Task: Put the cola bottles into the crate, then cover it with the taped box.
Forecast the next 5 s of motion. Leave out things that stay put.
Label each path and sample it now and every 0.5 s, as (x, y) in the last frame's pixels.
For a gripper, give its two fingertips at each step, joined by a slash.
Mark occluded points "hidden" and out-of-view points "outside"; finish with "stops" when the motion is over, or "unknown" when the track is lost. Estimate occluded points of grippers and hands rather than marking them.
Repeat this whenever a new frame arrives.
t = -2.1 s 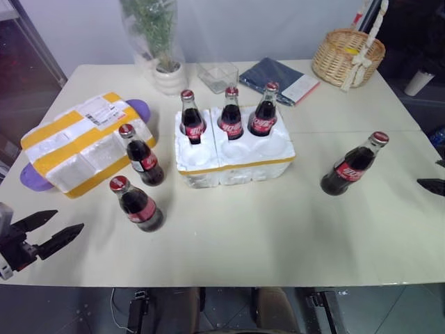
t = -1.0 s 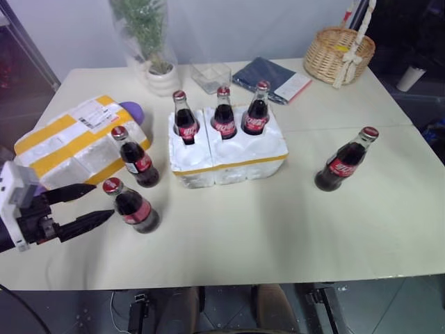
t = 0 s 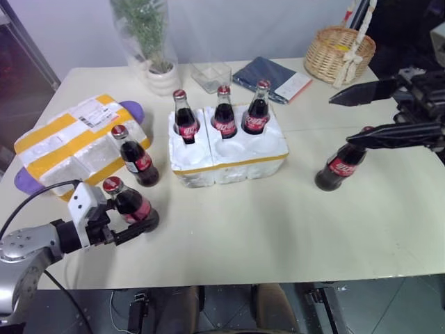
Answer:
glass cola bottle: (133, 207) (168, 172) (211, 129) (234, 118) (234, 131) (236, 137) stops
glass cola bottle: (137, 159) (139, 158) (142, 156) (143, 156) (143, 156) (143, 156) (143, 156) (143, 156) (142, 156) (140, 127) (171, 97)
left gripper: (139, 198)/(156, 220) (175, 168)/(188, 186) (219, 127)/(230, 144) (242, 119)/(252, 135) (238, 127)/(249, 146) (197, 134)/(214, 157) (113, 158)/(143, 175) (126, 154)/(150, 169) (139, 149)/(158, 164) (147, 121)/(164, 134) (183, 94)/(197, 108)
right gripper: (328, 102)/(345, 140) (326, 107)/(339, 144) (327, 111)/(335, 148) (328, 114)/(332, 150) (326, 114)/(327, 148) (318, 116)/(319, 149) (311, 121)/(314, 153) (313, 117)/(314, 149) (314, 113)/(314, 145) (315, 116)/(314, 147) (317, 120)/(314, 152)

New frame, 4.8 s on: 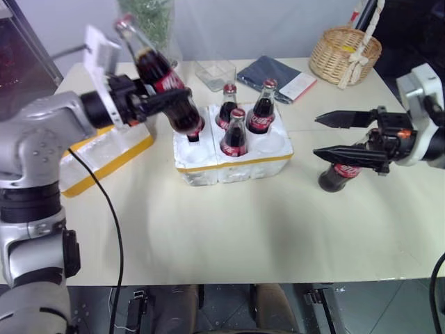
glass cola bottle: (163, 81) (183, 120) (200, 141) (196, 143) stops
glass cola bottle: (351, 164) (351, 164) (351, 164) (351, 164) (351, 164) (351, 164) (340, 158) (311, 141) (282, 125) (274, 129) (273, 133)
left gripper: (177, 78)/(191, 91) (193, 118)/(205, 134) (204, 131)/(218, 154) (165, 110)/(168, 141) (190, 140)/(197, 175) (201, 136)/(208, 171) (204, 134)/(211, 168) (200, 132)/(209, 166) (196, 130)/(207, 165) (168, 128)/(184, 159) (64, 147)/(96, 175)
right gripper: (314, 120)/(312, 152) (321, 121)/(316, 152) (321, 120)/(316, 150) (350, 133)/(344, 168) (393, 175)/(366, 185) (369, 165)/(346, 173) (340, 152)/(320, 159) (307, 138)/(289, 147) (274, 124)/(257, 135) (274, 115)/(255, 131) (353, 65)/(339, 93)

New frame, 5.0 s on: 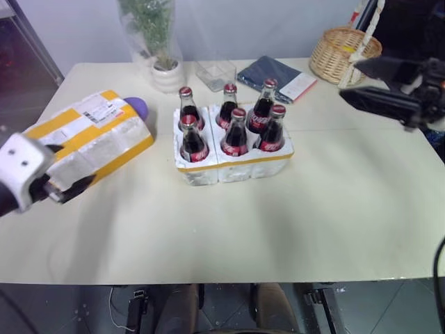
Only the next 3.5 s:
white foam box with yellow tape: (86, 143) (86, 143) (91, 138) (93, 130) (121, 58) (211, 63) (236, 104) (234, 114)
left gripper: (64, 147)/(96, 175) (17, 175)/(46, 195) (36, 161)/(49, 177) (41, 154)/(48, 164) (45, 81)/(50, 93) (127, 74)/(130, 87) (150, 87)/(161, 120) (129, 153)/(147, 186)
right gripper: (353, 65)/(339, 93) (353, 106)/(341, 134) (368, 102)/(354, 127) (382, 113)/(368, 138) (371, 115)/(355, 138) (361, 119)/(343, 141) (364, 114)/(344, 136) (367, 121)/(350, 143)

